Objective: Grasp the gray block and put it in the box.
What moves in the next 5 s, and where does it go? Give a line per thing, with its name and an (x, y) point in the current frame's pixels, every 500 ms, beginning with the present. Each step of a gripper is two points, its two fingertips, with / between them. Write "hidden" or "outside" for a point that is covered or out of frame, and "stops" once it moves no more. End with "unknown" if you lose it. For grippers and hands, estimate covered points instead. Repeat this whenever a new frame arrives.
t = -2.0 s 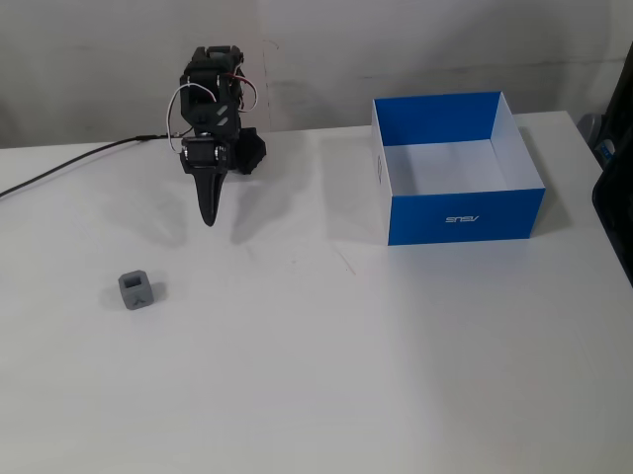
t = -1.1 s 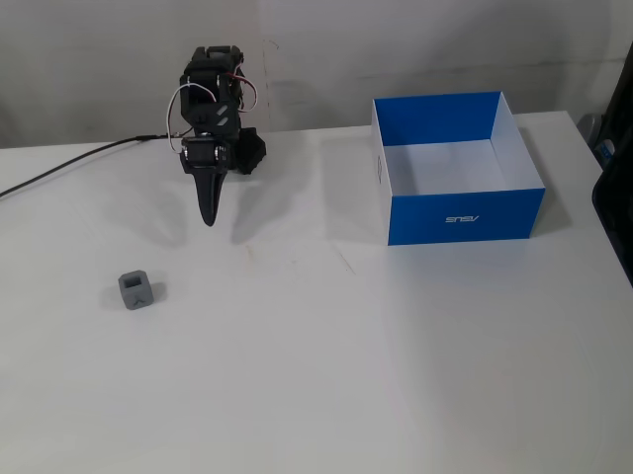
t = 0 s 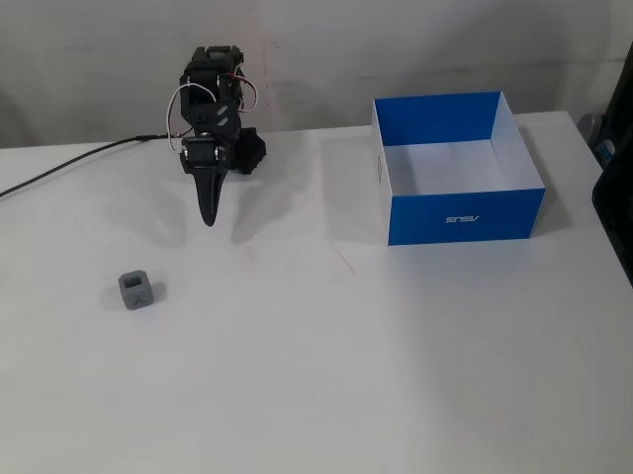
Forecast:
black robot gripper: (210, 225)/(210, 222) (210, 225)/(210, 222) (211, 225)/(211, 222) (189, 210)/(191, 207) (168, 194)/(170, 193) (146, 184)/(149, 183) (120, 203)/(122, 201) (105, 236)/(107, 231) (120, 257)/(121, 243) (131, 280)/(131, 261) (137, 295)/(135, 276)

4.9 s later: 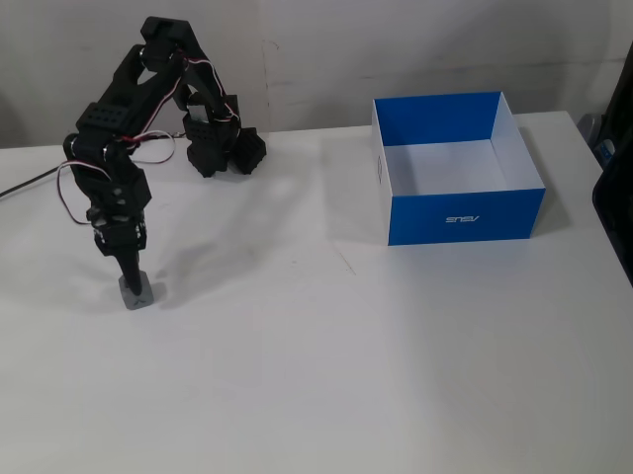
gray block: (136, 289) (134, 289) (133, 289) (126, 281) (153, 272) (239, 237) (320, 201) (385, 163) (405, 151) (425, 138) (439, 135)
black robot gripper: (137, 294)/(136, 276) (135, 297)/(135, 279) (133, 300)/(134, 282) (125, 293)/(128, 275) (154, 284)/(153, 266) (245, 245)/(235, 230) (331, 205)/(311, 193) (400, 163)/(372, 154) (423, 145)/(391, 141) (446, 126)/(410, 129) (454, 120)/(419, 126)

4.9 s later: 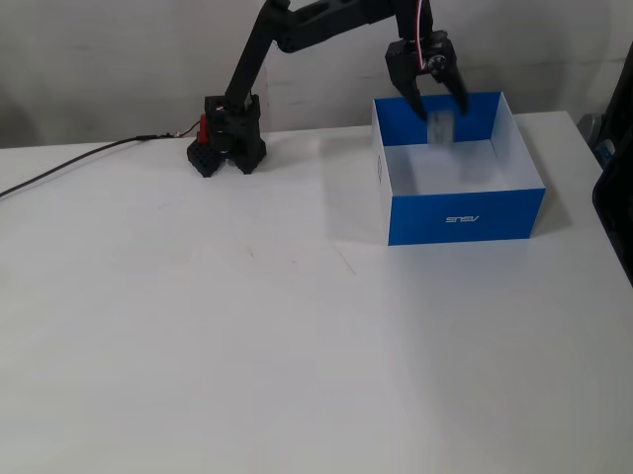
gray block: (441, 128) (430, 163) (423, 184) stops
black robot gripper: (465, 112)/(425, 118) (412, 155)/(393, 157) (325, 204)/(320, 202) (221, 237)/(220, 234) (174, 241)/(175, 238) (180, 225)/(181, 222) (186, 214)/(187, 211) (192, 210)/(193, 208) (200, 223)/(201, 220) stops

